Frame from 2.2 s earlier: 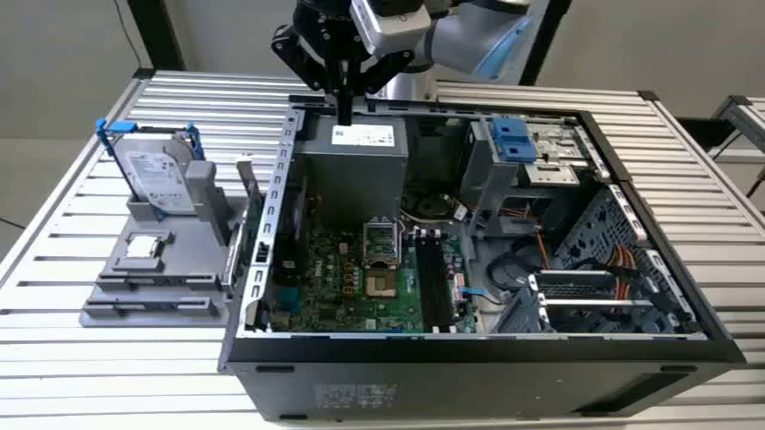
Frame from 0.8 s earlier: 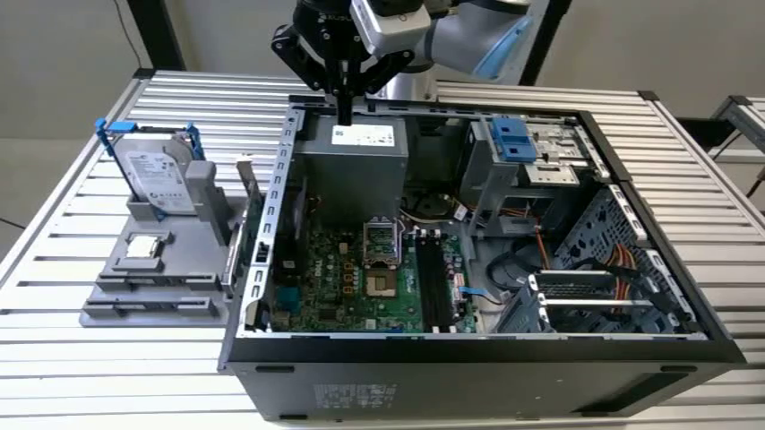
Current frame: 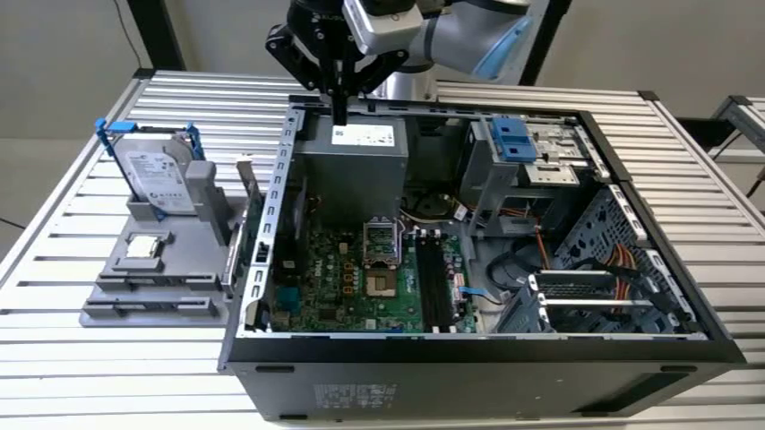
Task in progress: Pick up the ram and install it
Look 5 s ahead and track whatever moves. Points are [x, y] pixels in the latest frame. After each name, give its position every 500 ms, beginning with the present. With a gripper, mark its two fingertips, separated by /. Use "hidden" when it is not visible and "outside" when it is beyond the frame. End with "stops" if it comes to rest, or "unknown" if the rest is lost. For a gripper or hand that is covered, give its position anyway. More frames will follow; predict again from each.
gripper: [342, 120]/[342, 120] [335, 119]/[335, 119] [328, 119]/[328, 119] [322, 119]/[322, 119] [316, 119]/[316, 119] [313, 119]/[313, 119] [310, 119]/[310, 119] [309, 118]/[309, 118] [309, 117]/[309, 117] stops

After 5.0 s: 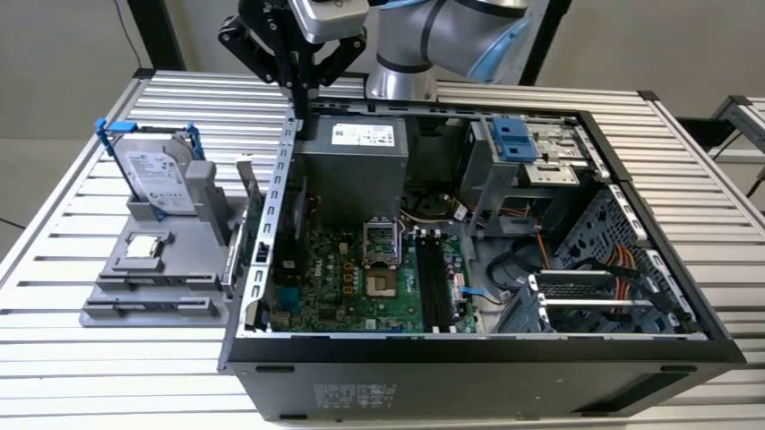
gripper: [305, 113]/[305, 113] [302, 113]/[302, 113] [298, 112]/[298, 112] [295, 112]/[295, 112] [291, 112]/[291, 112] [288, 112]/[288, 112] [285, 112]/[285, 112] [281, 112]/[281, 112] [276, 112]/[276, 112] [270, 111]/[270, 111] [264, 111]/[264, 111]

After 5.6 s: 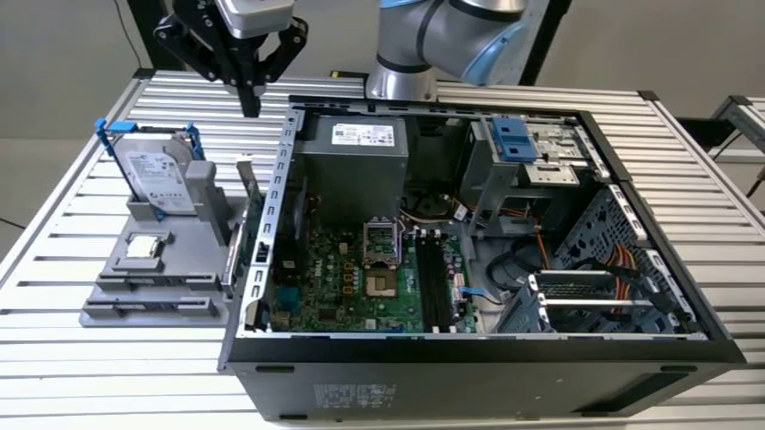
gripper: [255, 111]/[255, 111] [247, 111]/[247, 111] [241, 111]/[241, 111] [235, 111]/[235, 111] [229, 110]/[229, 110] [223, 110]/[223, 110] [218, 110]/[218, 110] [212, 110]/[212, 110] [208, 110]/[208, 110] [203, 110]/[203, 110] [198, 110]/[198, 110]

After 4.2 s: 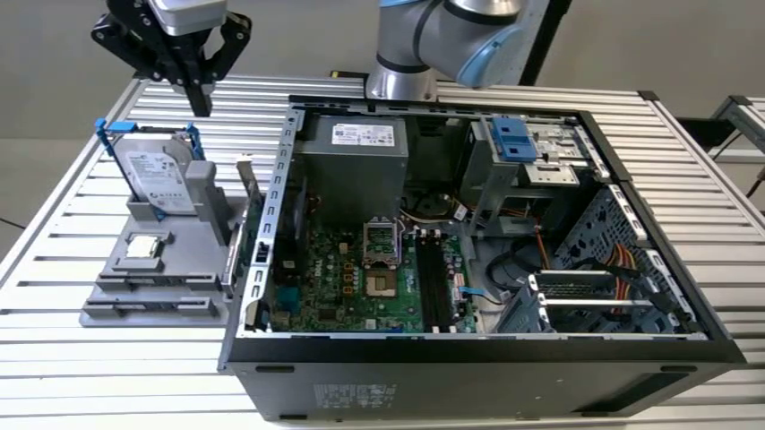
gripper: [206, 110]/[206, 110] [201, 110]/[201, 110] [196, 110]/[196, 110] [190, 110]/[190, 110] [183, 109]/[183, 109] [175, 109]/[175, 109] [167, 109]/[167, 109] [161, 109]/[161, 109] [154, 109]/[154, 109] stops

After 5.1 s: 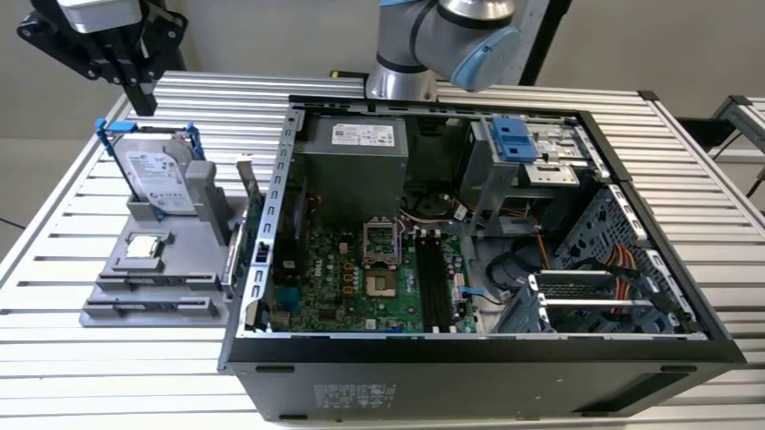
gripper: [149, 109]/[149, 109] [147, 109]/[147, 109] [145, 109]/[145, 109] [140, 109]/[140, 109] [138, 109]/[138, 109] [138, 109]/[138, 109] [137, 111]/[137, 111] [136, 112]/[136, 112] stops

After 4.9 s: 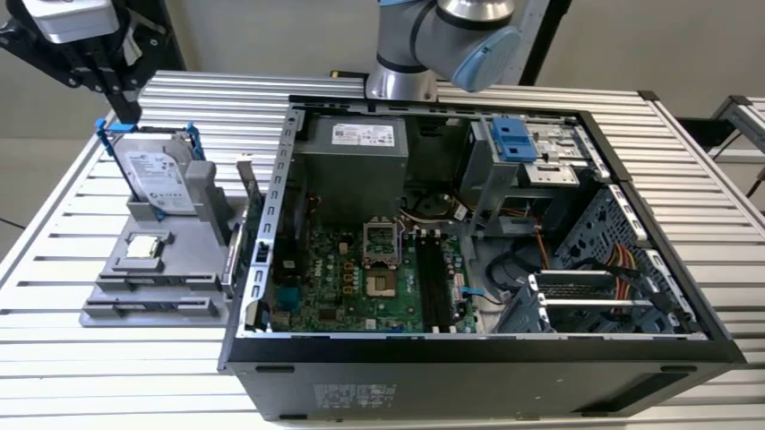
gripper: [133, 116]/[133, 116] [130, 119]/[130, 119] [126, 122]/[126, 122] [122, 124]/[122, 124] [119, 127]/[119, 127] [115, 129]/[115, 129] [111, 132]/[111, 132] [108, 134]/[108, 134] [106, 136]/[106, 136] [103, 138]/[103, 138] [100, 141]/[100, 141]

